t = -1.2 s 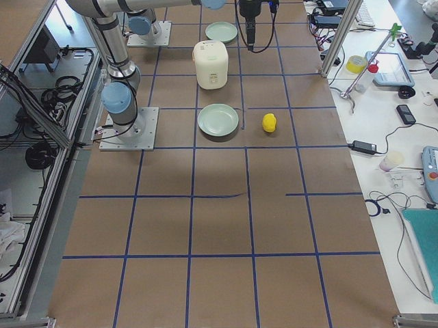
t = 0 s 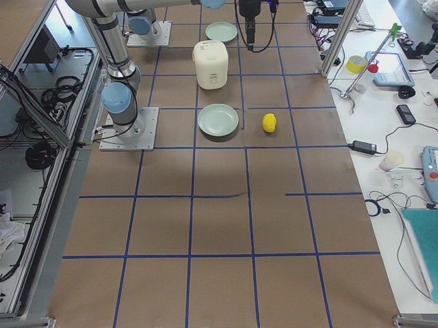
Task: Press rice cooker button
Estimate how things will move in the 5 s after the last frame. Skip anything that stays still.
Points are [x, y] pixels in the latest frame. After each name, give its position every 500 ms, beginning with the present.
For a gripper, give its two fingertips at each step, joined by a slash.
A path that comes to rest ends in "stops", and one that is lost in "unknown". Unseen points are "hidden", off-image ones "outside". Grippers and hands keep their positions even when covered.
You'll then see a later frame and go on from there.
cream rice cooker lid: [210, 51] [210, 51] [210, 51] [210, 51] [210, 51] [210, 51] [210, 50] [209, 48] [209, 46] [208, 40] [208, 33]
black robot gripper: [250, 51]/[250, 49] [250, 51]/[250, 49] [243, 49]/[243, 48] [233, 47]/[233, 46] [225, 51]/[225, 50] [216, 55]/[216, 53] [214, 56]/[214, 55] [218, 54]/[218, 53] [223, 52]/[223, 51] [228, 51]/[228, 49] [233, 49]/[233, 48]

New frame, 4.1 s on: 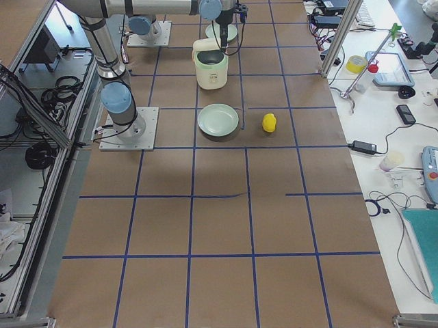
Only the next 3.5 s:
cream rice cooker lid: [209, 45] [208, 38] [208, 31] stops
black robot gripper: [224, 52]/[224, 51] [229, 50]/[229, 49] [235, 49]/[235, 47] stops

